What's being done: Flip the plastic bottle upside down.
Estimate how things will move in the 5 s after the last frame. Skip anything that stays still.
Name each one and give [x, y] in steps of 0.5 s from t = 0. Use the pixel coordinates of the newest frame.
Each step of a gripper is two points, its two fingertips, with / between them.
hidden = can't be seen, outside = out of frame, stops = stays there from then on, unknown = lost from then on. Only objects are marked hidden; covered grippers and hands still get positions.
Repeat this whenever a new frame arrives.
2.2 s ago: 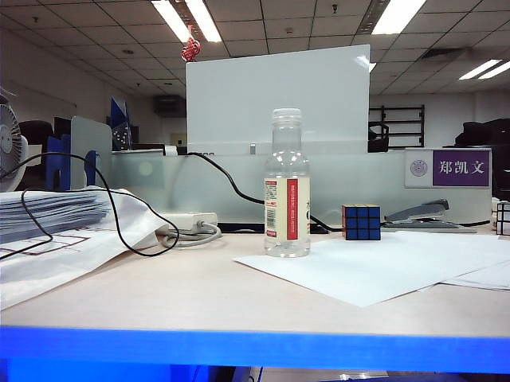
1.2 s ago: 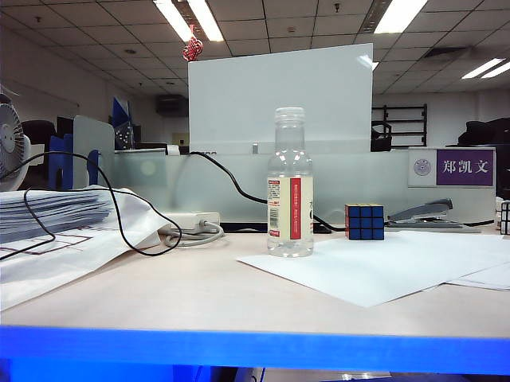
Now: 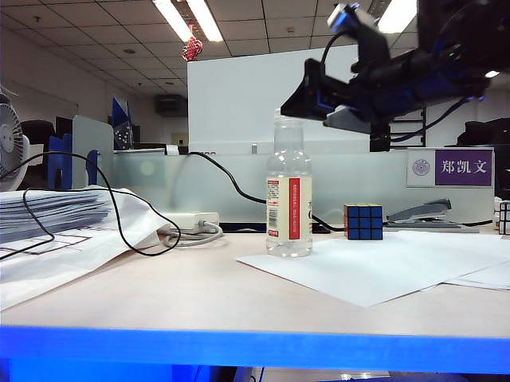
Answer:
clear plastic bottle: [288, 185] [288, 185] [288, 185] [283, 181] [252, 143] [189, 59] [145, 10] hidden hidden hidden hidden
robot's right gripper: [282, 111]/[325, 121] [261, 129]/[303, 138] [256, 146]/[298, 153] [268, 142]/[289, 146] [268, 93]/[278, 113] [212, 50]/[205, 77] outside outside outside outside outside

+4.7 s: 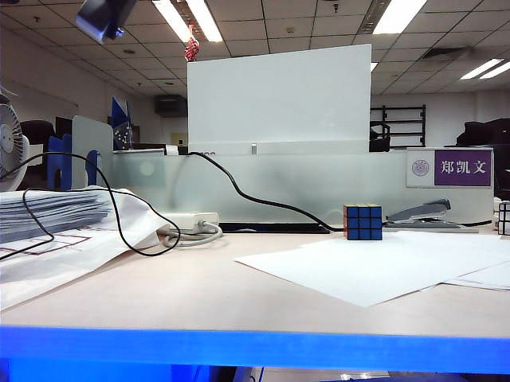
clear plastic bottle: hidden hidden [14, 51] [104, 97] [212, 98] [279, 156] [295, 163] [301, 170] [303, 176] stops
robot's left gripper: outside outside outside [125, 62]/[140, 53] [232, 51]/[245, 39] [298, 125]/[314, 118] [315, 131]/[331, 126] [316, 142]/[332, 139] [321, 142]/[337, 140] [315, 143]/[344, 139] [311, 130]/[349, 120]
robot's right gripper: outside outside/[136, 21] outside outside outside outside outside outside stops

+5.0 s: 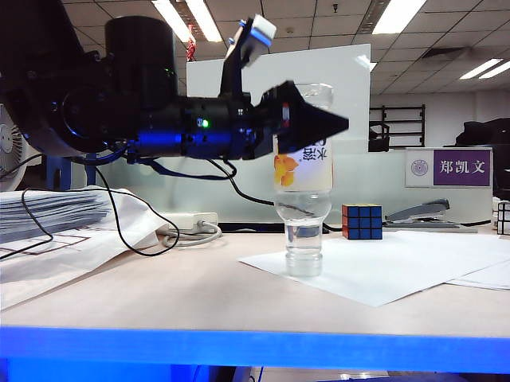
robot's left gripper: [311, 130]/[349, 121] [303, 100]/[342, 88] [294, 59]/[334, 43] outside outside outside outside outside outside [0, 104]/[2, 103] outside
robot's right gripper: outside outside outside outside outside outside outside outside outside [493, 38]/[496, 40] [493, 39]/[496, 40]

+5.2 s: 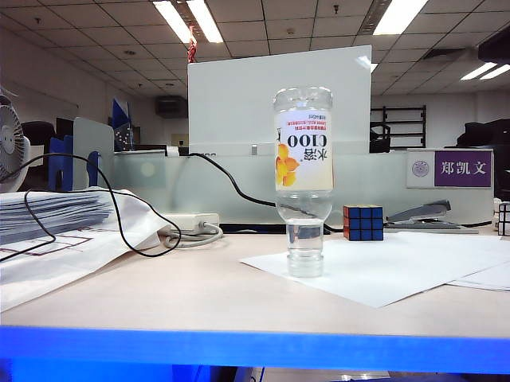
robot's right gripper: [493, 38]/[496, 40] [493, 39]/[496, 40] [493, 39]/[496, 40] [493, 39]/[496, 40] [493, 39]/[496, 40] [493, 39]/[496, 40] [494, 40]/[497, 41] outside outside outside outside

